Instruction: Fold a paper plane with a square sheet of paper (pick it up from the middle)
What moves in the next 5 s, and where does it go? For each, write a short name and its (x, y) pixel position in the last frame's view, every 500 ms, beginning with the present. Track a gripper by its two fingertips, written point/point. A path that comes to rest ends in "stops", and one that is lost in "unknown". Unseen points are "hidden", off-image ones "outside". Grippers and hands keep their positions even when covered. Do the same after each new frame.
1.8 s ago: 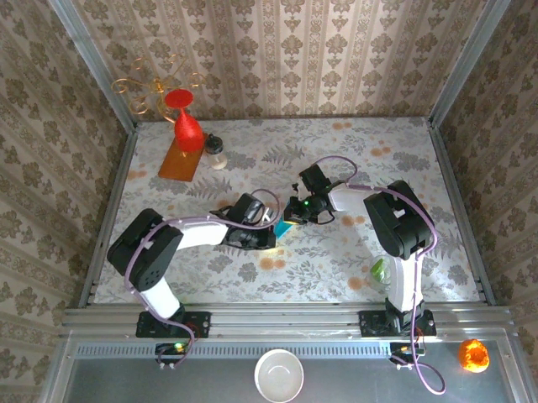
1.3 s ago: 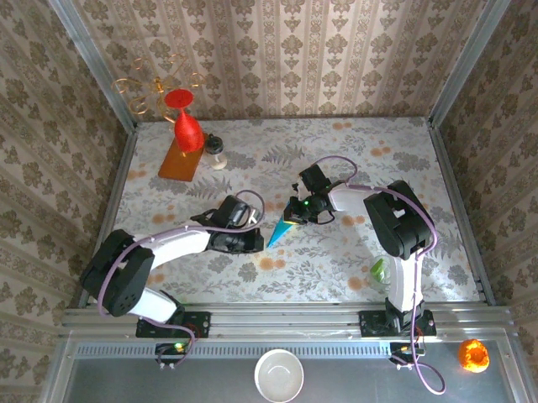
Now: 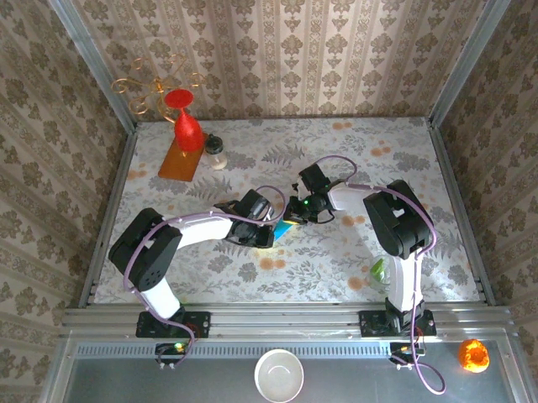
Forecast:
robot's left gripper: (267, 243)/(271, 243) (267, 243)/(271, 243) (267, 243)/(271, 243) (267, 240)/(271, 240) (271, 237)/(275, 237) (267, 231)/(271, 231) (282, 232)/(282, 232) (279, 238)/(279, 238) (276, 241)/(276, 241) (265, 243)/(266, 243) (274, 234)/(275, 234)

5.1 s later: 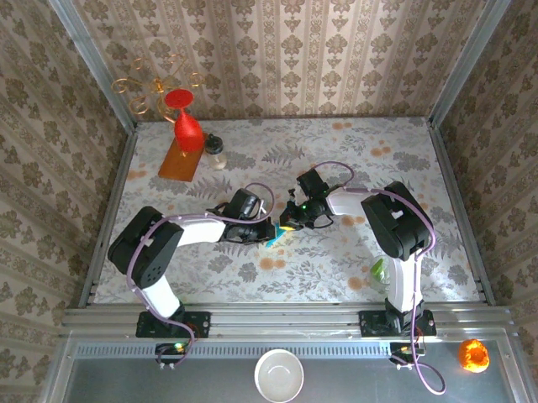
robot's left gripper: (274, 235)/(275, 235) (273, 237)/(274, 237) (272, 237)/(273, 237) (283, 221)/(283, 221) (281, 225)/(282, 225) (281, 225)/(281, 225) (281, 223)/(281, 223) (259, 205)/(272, 200) (211, 224)/(235, 214) (207, 227)/(232, 217) (208, 231)/(233, 220)
robot's right gripper: (282, 225)/(283, 226) (287, 217)/(288, 217) (295, 210)/(296, 210) (294, 209)/(295, 209) (290, 209)/(291, 209) (296, 213)/(296, 213) (314, 198)/(315, 199) (311, 188)/(326, 193) (282, 212)/(303, 215) (286, 214)/(306, 215) (294, 216)/(307, 218)

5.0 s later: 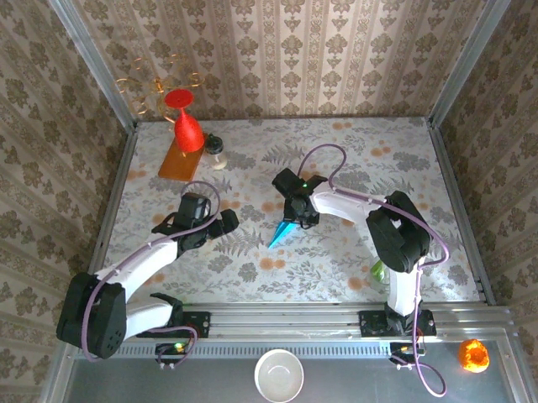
blue folded paper: (289, 223) (291, 230) (272, 215) (274, 219) (274, 220) (275, 218) (274, 220) (273, 221) (275, 222) (278, 222) (280, 222)
robot's left gripper: (208, 231)/(233, 220) (208, 231)/(233, 221) (211, 225)/(235, 214) (234, 228)/(253, 220) (255, 221)/(264, 217) (260, 218)/(261, 218) (254, 220)/(255, 220) (250, 225)/(253, 223) (256, 223)/(264, 220) (264, 231)/(271, 228) (274, 231)/(282, 228)
robot's right gripper: (294, 216)/(307, 218) (304, 219)/(305, 219) (285, 202)/(286, 202) (284, 216)/(284, 216) (285, 215)/(286, 215) (289, 214)/(290, 215) stops

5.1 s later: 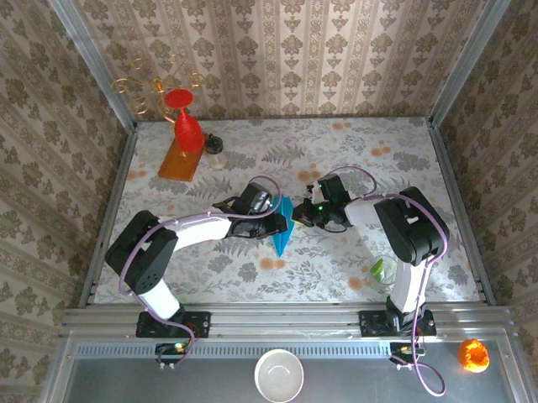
blue folded paper: (281, 222) (282, 223) (282, 223) (281, 223) (280, 223) (277, 206) (274, 186) (273, 178) stops
robot's left gripper: (277, 230)/(285, 228) (276, 233)/(288, 231) (276, 234)/(290, 231) (275, 235)/(284, 234) (276, 234)/(281, 234) (276, 218)/(277, 218) (272, 187)/(273, 187) (271, 188)/(276, 188) (267, 187)/(278, 187) (266, 186)/(279, 186) (261, 180)/(279, 178)
robot's right gripper: (291, 217)/(292, 217) (291, 217)/(292, 217) (290, 217)/(291, 217) (290, 217)/(291, 217) (288, 213)/(295, 216) (313, 188)/(328, 194) (328, 193)/(343, 198) (328, 193)/(343, 199) (328, 194)/(343, 200) (328, 195)/(343, 202) (333, 193)/(349, 200)

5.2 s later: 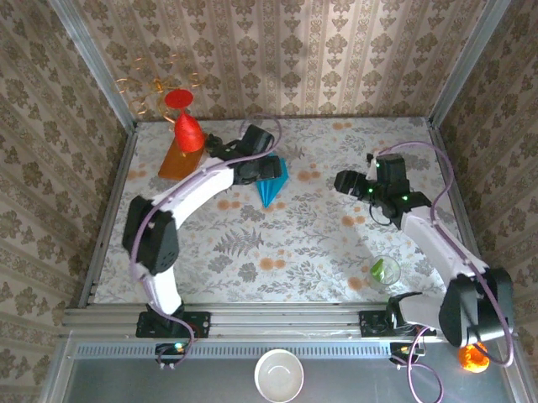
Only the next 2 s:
robot's left gripper: (252, 173)/(274, 169) (184, 192)/(215, 183) (144, 214)/(174, 203) (155, 199)/(184, 195) (162, 196)/(191, 194)
robot's right gripper: (340, 179)/(360, 186) (377, 172)/(409, 182) (376, 193)/(406, 200) (364, 183)/(395, 185) (362, 183)/(392, 185)

